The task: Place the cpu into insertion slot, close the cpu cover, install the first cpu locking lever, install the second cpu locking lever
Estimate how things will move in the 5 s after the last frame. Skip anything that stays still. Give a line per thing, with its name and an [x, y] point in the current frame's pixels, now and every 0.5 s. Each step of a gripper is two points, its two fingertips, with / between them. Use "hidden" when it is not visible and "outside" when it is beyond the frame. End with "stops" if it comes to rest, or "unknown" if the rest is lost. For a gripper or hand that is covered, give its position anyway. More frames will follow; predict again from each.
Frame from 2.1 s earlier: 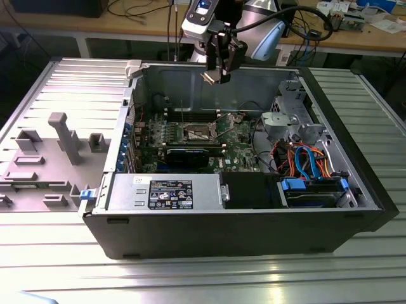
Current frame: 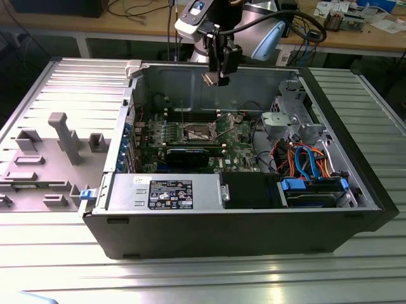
silver cpu chip: [214, 78] [215, 78] [215, 79] [215, 79] [215, 80] [214, 81] [214, 82] [214, 83] [214, 85] [213, 86] [213, 88]
gripper: [222, 85]/[214, 73] [221, 85]/[214, 73] [221, 85]/[214, 74] [221, 86]/[215, 74] [220, 87]/[215, 75] [218, 88]/[215, 76] [217, 90]/[214, 77] [216, 91]/[215, 79] [215, 94]/[215, 82] [214, 96]/[213, 84] [214, 97]/[213, 84]

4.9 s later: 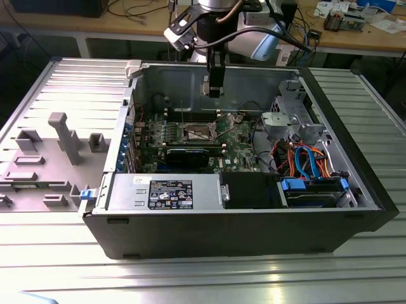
silver cpu chip: [213, 88] [213, 90] [213, 91] [213, 92] [212, 93] [212, 94] [212, 94] [211, 96] [210, 98] [210, 100] [210, 102]
gripper: [214, 97]/[213, 84] [214, 97]/[213, 84] [214, 97]/[213, 85] [213, 101]/[212, 88] [213, 102]/[212, 89] [213, 102]/[212, 89] [213, 102]/[212, 89] [212, 102]/[211, 90] [211, 106]/[210, 93] [211, 108]/[209, 96] [211, 112]/[209, 99]

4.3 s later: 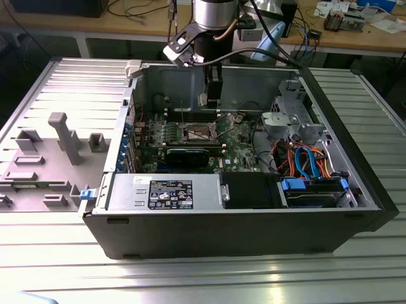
silver cpu chip: [210, 99] [210, 101] [210, 103] [209, 104] [209, 105] [209, 107] [208, 110] [207, 113] [206, 116] [205, 119] [205, 119]
gripper: [211, 107]/[210, 95] [211, 110]/[209, 98] [211, 112]/[209, 100] [211, 112]/[209, 100] [211, 113]/[209, 100] [210, 114]/[208, 102] [210, 117]/[208, 105] [208, 120]/[207, 107] [208, 122]/[206, 110] [207, 125]/[205, 113] [207, 126]/[205, 114]

